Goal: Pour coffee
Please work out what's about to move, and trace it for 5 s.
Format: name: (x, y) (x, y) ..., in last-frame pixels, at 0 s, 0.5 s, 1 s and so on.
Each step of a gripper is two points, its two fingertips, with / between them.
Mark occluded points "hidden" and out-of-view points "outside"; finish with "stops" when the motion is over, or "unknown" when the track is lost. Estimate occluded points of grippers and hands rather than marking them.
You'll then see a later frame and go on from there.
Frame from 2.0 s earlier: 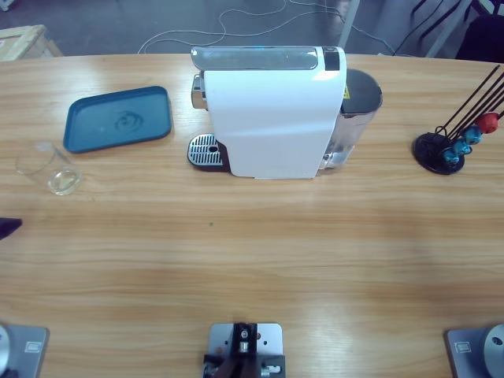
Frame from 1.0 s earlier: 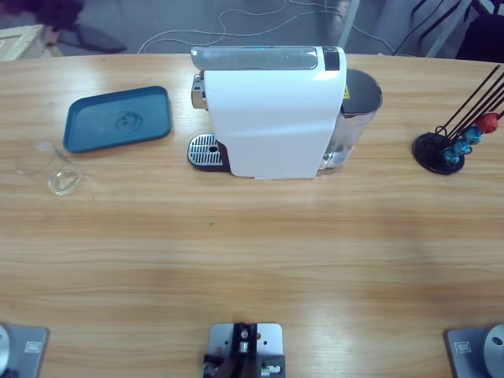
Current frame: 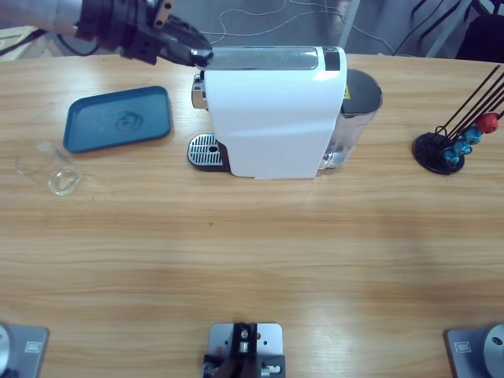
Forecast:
silver coffee machine lid: (254, 58) (256, 57) (313, 25) stops
red coffee capsule: (487, 123) (487, 123) (487, 123) (487, 123) (487, 123) (487, 123) (488, 123) (488, 121) hidden hidden (310, 15)
left gripper: (212, 57)/(209, 47) (205, 53)/(202, 45) outside (58, 135)/(19, 83) (52, 161)/(11, 108) (46, 175)/(4, 122) (40, 172)/(0, 120) (34, 173)/(0, 122) (28, 179)/(0, 128) (23, 190)/(0, 140) (19, 215)/(0, 166)
right gripper: outside outside outside (492, 126)/(502, 112) (483, 127)/(500, 114) (477, 128)/(498, 115) (477, 127)/(495, 115) (481, 126)/(489, 114) outside outside (314, 27)/(321, 8)

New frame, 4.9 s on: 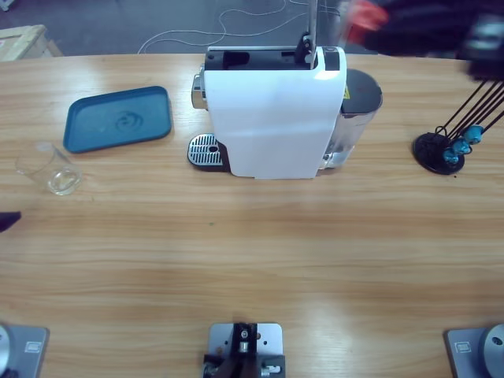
silver coffee machine lid: (313, 25) (313, 25) (313, 25) (313, 25) (313, 25) (313, 25) (313, 25) (313, 25) (309, 25) (276, 38) (253, 52)
red coffee capsule: (363, 21) (208, 11) (216, 35) (223, 53) (227, 49) (230, 54) hidden hidden hidden hidden hidden
left gripper: (21, 214)/(0, 165) (12, 212)/(0, 163) (8, 202)/(0, 154) (4, 194)/(0, 147) (2, 194)/(0, 146) outside outside outside outside outside outside
right gripper: (365, 38)/(374, 13) (216, 16)/(217, 8) (223, 41)/(225, 29) (229, 61)/(232, 45) (232, 59)/(234, 42) (227, 63)/(231, 44) (194, 56)/(206, 30) (347, 12)/(358, 6) outside outside (212, 45)/(212, 33)

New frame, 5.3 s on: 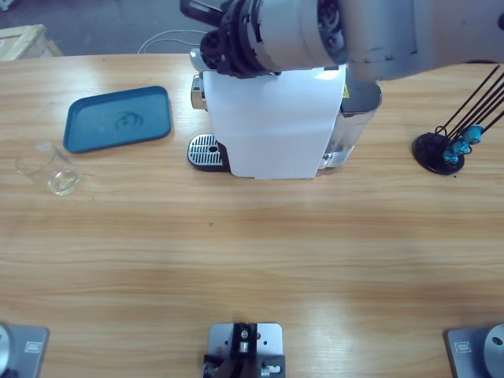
clear glass cup: (49, 169) (49, 169) (49, 169) (49, 169) (49, 169) (58, 169) (136, 154) (169, 145) (189, 137) (195, 131) (193, 130)
left gripper: outside outside (17, 152)/(0, 132) (53, 161)/(11, 146) (71, 164)/(25, 153) (77, 164)/(34, 154) (154, 167)/(131, 133) (186, 160)/(169, 121) (206, 150)/(190, 112) (203, 144)/(183, 106) (143, 163)/(114, 127)
right gripper: (206, 57)/(206, 45) (212, 57)/(212, 45) outside (395, 60)/(436, 34) (432, 77)/(461, 63) (461, 82)/(482, 70) outside outside outside outside outside

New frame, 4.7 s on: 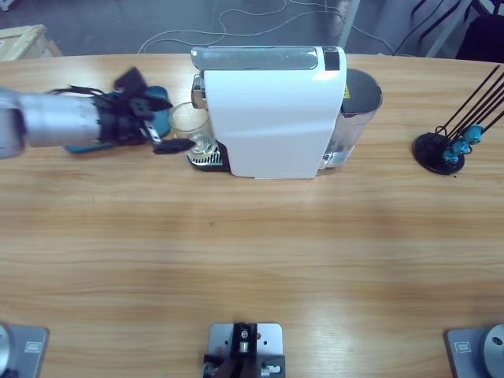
left gripper: (196, 143)/(173, 105) (107, 176)/(75, 141) (76, 184)/(37, 152) (71, 186)/(31, 153) (72, 185)/(31, 152) (73, 182)/(33, 150) (74, 181)/(34, 150) (75, 183)/(34, 152) (76, 181)/(35, 150) (77, 178)/(36, 147) (79, 175)/(38, 144)
right gripper: outside outside outside (322, 24)/(325, 17) (327, 26)/(331, 20) (329, 37)/(332, 30) outside outside outside outside (304, 50)/(370, 34)

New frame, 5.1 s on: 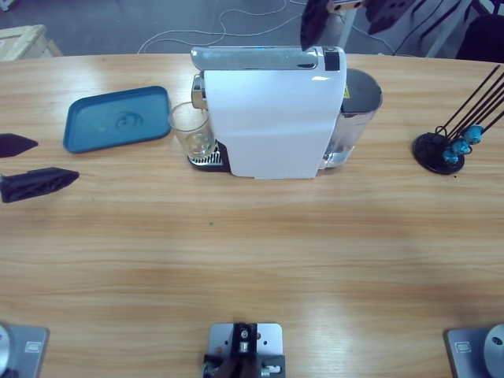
left gripper: (80, 174)/(39, 143) (88, 172)/(46, 142) (97, 171)/(58, 141) (100, 172)/(61, 141) (100, 172)/(60, 141) (99, 173)/(61, 142) (105, 181)/(68, 143) (128, 172)/(95, 131) (154, 159)/(127, 115) (181, 145)/(160, 98) (192, 141)/(173, 96)
right gripper: (304, 50)/(370, 34) (320, 41)/(390, 25) (372, 88)/(444, 54) (417, 114)/(471, 88) (431, 126)/(477, 104) (436, 126)/(480, 100) (435, 130)/(482, 97) (444, 143)/(488, 108) (456, 158)/(495, 123) (469, 173)/(502, 139) (463, 178)/(498, 144)

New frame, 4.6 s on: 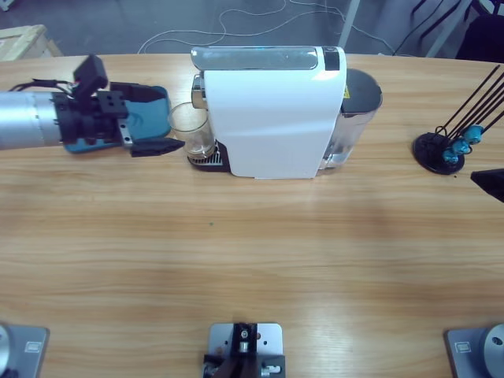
clear glass cup: (193, 130) (193, 130) (193, 130) (193, 130) (193, 128) (192, 126) (190, 126) (167, 122) (120, 106) (102, 99) (102, 100)
left gripper: (186, 143)/(166, 95) (193, 140)/(174, 96) (200, 138)/(183, 97) (205, 136)/(188, 97) (207, 133)/(190, 97) (207, 128)/(191, 96) (206, 129)/(189, 95) (182, 124)/(167, 91) (134, 98)/(108, 82) (110, 106)/(80, 94) (104, 137)/(72, 120)
right gripper: (471, 176)/(502, 142) (461, 178)/(497, 144) (451, 181)/(491, 146) (445, 184)/(487, 150) (444, 186)/(486, 151) (443, 185)/(485, 150) (443, 184)/(485, 150) (443, 184)/(484, 150) (443, 184)/(484, 150) (451, 186)/(488, 152) (464, 190)/(494, 156)

